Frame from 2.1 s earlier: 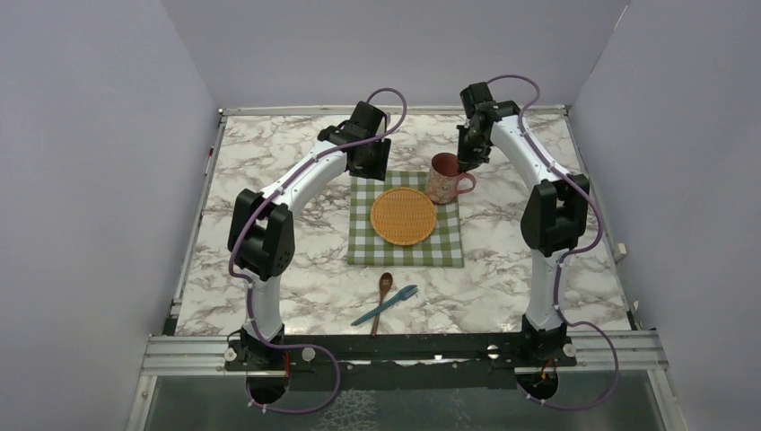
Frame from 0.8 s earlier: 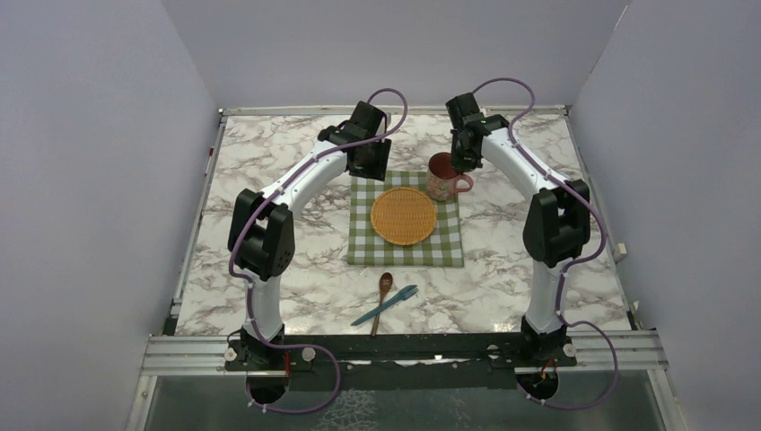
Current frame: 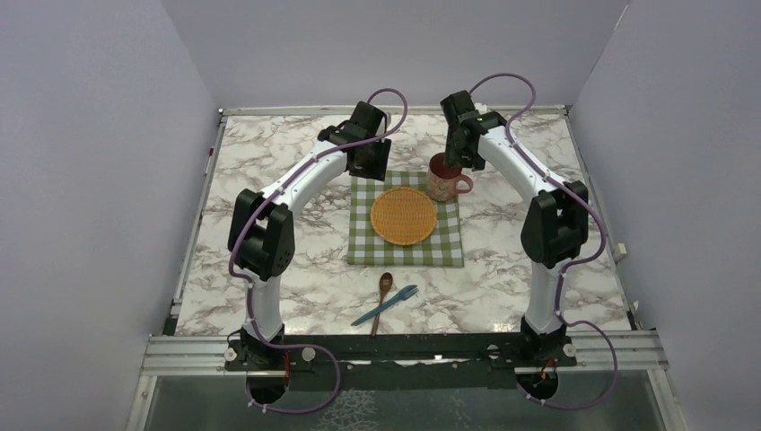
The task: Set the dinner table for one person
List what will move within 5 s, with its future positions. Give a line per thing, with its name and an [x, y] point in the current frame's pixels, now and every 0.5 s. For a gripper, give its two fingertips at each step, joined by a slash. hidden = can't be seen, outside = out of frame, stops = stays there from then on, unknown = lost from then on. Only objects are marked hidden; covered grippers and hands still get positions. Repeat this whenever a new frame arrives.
robot's left gripper: [369, 176]/[383, 179] [369, 176]/[383, 179] [352, 205]/[367, 208] [360, 252]/[375, 259] [359, 276]/[378, 286] [376, 293]/[403, 313] [366, 291]/[394, 313] [360, 295]/[386, 317] [364, 293]/[391, 311] [368, 283]/[395, 298] [371, 285]/[397, 300]
robot's right gripper: [454, 166]/[472, 168] [460, 153]/[479, 156] [429, 209]/[448, 211] [417, 236]/[436, 238] [424, 243]/[446, 247] [435, 245]/[458, 247] [446, 218]/[469, 223] [459, 192]/[481, 200] stops

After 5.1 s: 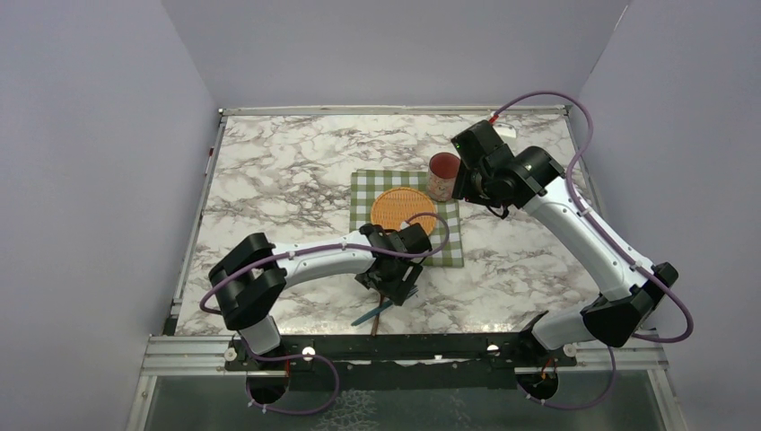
robot's left gripper: [371, 288]/[397, 303] [371, 299]/[388, 315] [371, 303]/[385, 319] [376, 305]/[382, 312] [378, 307]/[380, 310] [382, 302]/[384, 305] [380, 308]/[382, 310] [380, 307]/[385, 311] [376, 308]/[381, 312] stops

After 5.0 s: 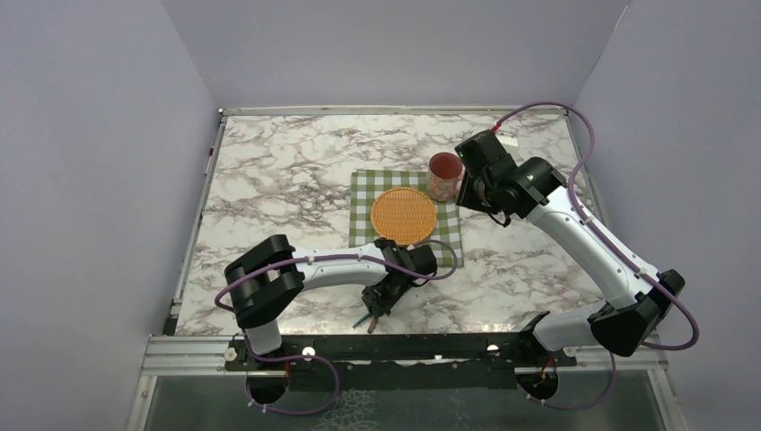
blue fork: [382, 302] [382, 299] [376, 269] [367, 221] [367, 219] stops
robot's left gripper: [373, 311]/[376, 314] [380, 307]/[380, 307] [376, 277]/[376, 277] [369, 224]/[369, 224] [369, 224]/[369, 224] [364, 228]/[364, 228] [361, 228]/[362, 228] [358, 228]/[368, 228] [350, 226]/[362, 226] [353, 191]/[367, 190] [324, 240]/[339, 242]
robot's right gripper: [464, 198]/[477, 202] [464, 199]/[477, 203] [464, 199]/[477, 202] [465, 192]/[478, 196] [468, 188]/[481, 191] [467, 187]/[481, 190] [468, 186]/[482, 190] [467, 186]/[481, 190] [467, 188]/[481, 192] [461, 192]/[477, 195] [437, 235]/[455, 238]

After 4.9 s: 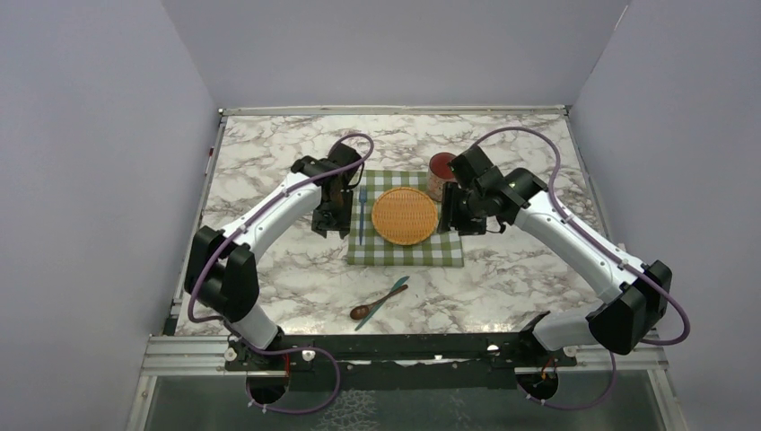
robot's left gripper: [327, 235]/[342, 236] [339, 230]/[350, 231] [368, 208]/[369, 208] [380, 198]/[380, 198] [386, 202]/[386, 202] [387, 203]/[387, 203] [387, 202]/[388, 202] [387, 202]/[388, 202] [387, 202]/[388, 202] [387, 202]/[388, 202] [379, 202]/[379, 202]
robot's right gripper: [440, 229]/[458, 231] [440, 226]/[451, 227] [446, 221]/[446, 221] [451, 215]/[451, 215] [446, 214]/[446, 214] [441, 214]/[441, 214] [442, 215]/[442, 215] [441, 216]/[441, 216] [439, 216]/[439, 216] [440, 215]/[440, 215] [450, 210]/[453, 210]

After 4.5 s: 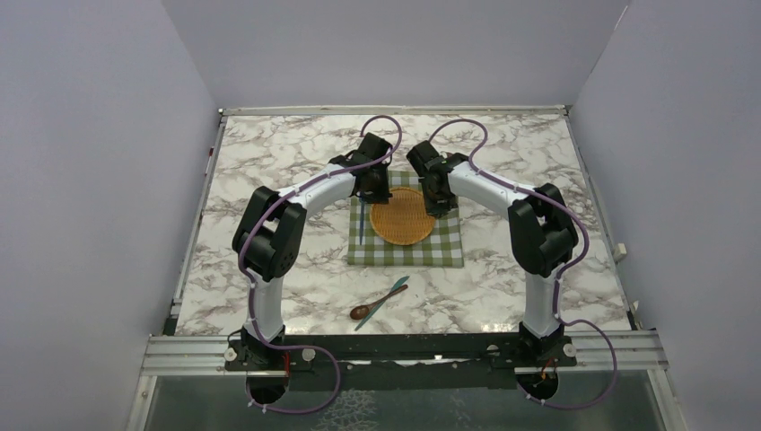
robot's left gripper: [387, 202]/[388, 202] [377, 202]/[378, 202] [363, 215]/[363, 216] [363, 263]/[368, 267] [348, 282]/[358, 285] [348, 287]/[358, 290] [358, 307]/[367, 313] [369, 303]/[377, 309] [377, 298]/[384, 305] stops
robot's right gripper: [440, 215]/[440, 215] [451, 210]/[455, 210] [440, 233]/[454, 234] [436, 242]/[453, 244] [428, 259]/[446, 259] [420, 269]/[438, 267] [441, 248]/[461, 250] [451, 248]/[472, 251] [456, 247]/[476, 251] stops

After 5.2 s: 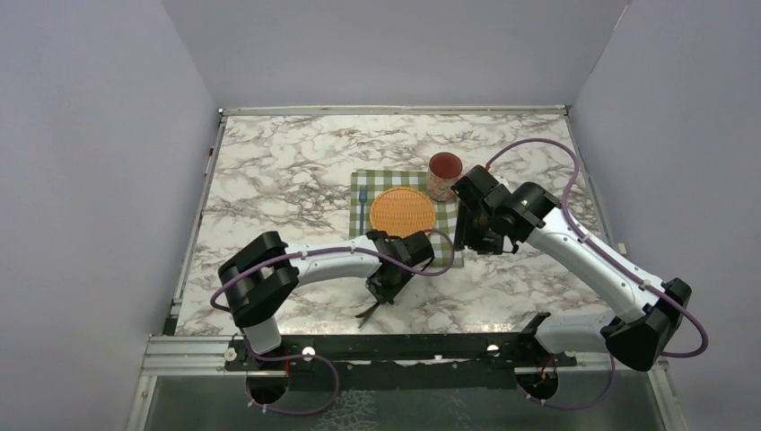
teal knife: [383, 299] [390, 296] [406, 303] [414, 305] [416, 301] [416, 296] [417, 290] stops
brown wooden spoon: [382, 299] [389, 296] [405, 303] [414, 305] [415, 301] [416, 296] [416, 291] [416, 287] hidden hidden [416, 285]
robot's left gripper: [382, 301]/[383, 302] [390, 301]/[390, 301] [408, 310]/[409, 311] [412, 310]/[412, 311] [420, 305]/[420, 306] [419, 296]/[419, 296] [416, 289]/[416, 290] [413, 285]/[416, 295] [415, 276]/[420, 293] [381, 281]/[409, 306] [352, 261]/[389, 268]
robot's right gripper: [458, 246]/[478, 250] [468, 242]/[488, 246] [486, 229]/[506, 237] [477, 199]/[497, 204] [468, 191]/[488, 194] [466, 190]/[486, 192] [463, 189]/[483, 190] [458, 189]/[478, 189] [463, 179]/[483, 179] [468, 184]/[490, 184] [453, 203]/[473, 197]

